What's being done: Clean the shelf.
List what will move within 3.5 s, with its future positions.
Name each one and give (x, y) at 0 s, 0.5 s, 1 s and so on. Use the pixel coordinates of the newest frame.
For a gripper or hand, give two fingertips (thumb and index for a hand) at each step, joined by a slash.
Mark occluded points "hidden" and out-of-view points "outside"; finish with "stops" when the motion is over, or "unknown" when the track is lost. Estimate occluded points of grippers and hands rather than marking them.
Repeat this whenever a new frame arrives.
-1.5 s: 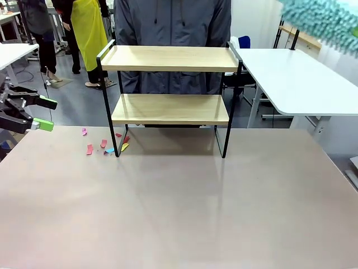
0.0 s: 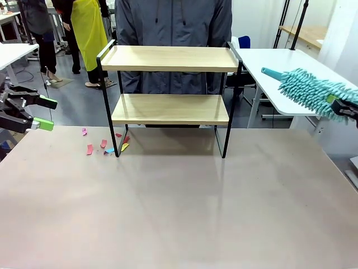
human hand: outside (275, 91)/(267, 111) (290, 73)/(276, 90) (292, 68)/(277, 85) (291, 68)/(276, 84) (291, 69)/(277, 86) (292, 73)/(279, 89) (293, 77)/(281, 93)
robot's right gripper: (332, 99)/(328, 98) (332, 99)/(328, 98) (332, 98)/(328, 98) (339, 100)/(325, 98) (350, 87)/(333, 82) outside outside outside

